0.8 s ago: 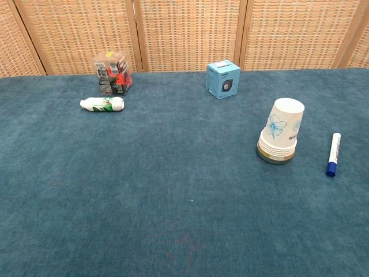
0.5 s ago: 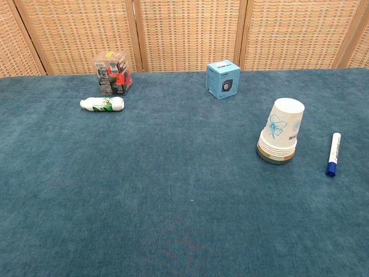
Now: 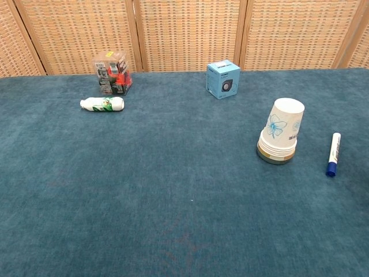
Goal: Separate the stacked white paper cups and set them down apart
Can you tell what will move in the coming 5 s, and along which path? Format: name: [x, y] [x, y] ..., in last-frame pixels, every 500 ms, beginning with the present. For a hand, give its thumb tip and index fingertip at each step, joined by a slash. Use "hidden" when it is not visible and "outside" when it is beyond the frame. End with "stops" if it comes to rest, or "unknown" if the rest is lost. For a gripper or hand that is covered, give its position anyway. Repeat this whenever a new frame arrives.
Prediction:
white paper cups with blue flowers: [283, 125] [283, 125] [284, 123] [278, 116] [245, 88] [213, 77] [202, 75] [199, 74] [201, 74] [203, 73] [212, 68]
white paper cups with green leaves: [281, 130] [281, 130] [281, 129] [274, 123] [238, 94] [204, 81] [193, 78] [191, 77] [192, 76] [194, 74] [179, 72]
left robot hand: outside outside outside outside [20, 80]/[28, 1] [78, 78]/[88, 18] [136, 82]/[144, 45] [159, 81]/[166, 55] [168, 70]/[172, 53] [171, 64]/[171, 53] [155, 62]/[155, 53]
right robot hand: outside [304, 129]/[274, 69] [292, 124]/[274, 88] [278, 114]/[271, 94] [250, 76]/[248, 62] [220, 58]/[222, 51] [209, 56]/[212, 52] [208, 54]/[211, 51] [210, 57]/[213, 53] [212, 59]/[215, 55] [222, 55]/[225, 51]

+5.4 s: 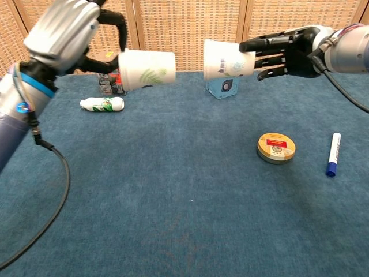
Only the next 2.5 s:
white paper cups with blue flowers: [229, 59] [258, 78] [290, 94] [294, 104] [291, 114] [289, 113]
white paper cups with green leaves: [147, 69] [101, 88] [69, 120] [64, 127] [65, 128] [73, 128]
left robot hand: [121, 60]/[123, 50] [80, 74]/[83, 68] [59, 101]/[62, 98] [37, 93]/[55, 63] [13, 76]/[51, 12] outside
right robot hand: [240, 47]/[243, 43] [266, 68]/[269, 58] [294, 89]/[293, 75] [322, 91]/[312, 52] [349, 89]/[330, 20] outside

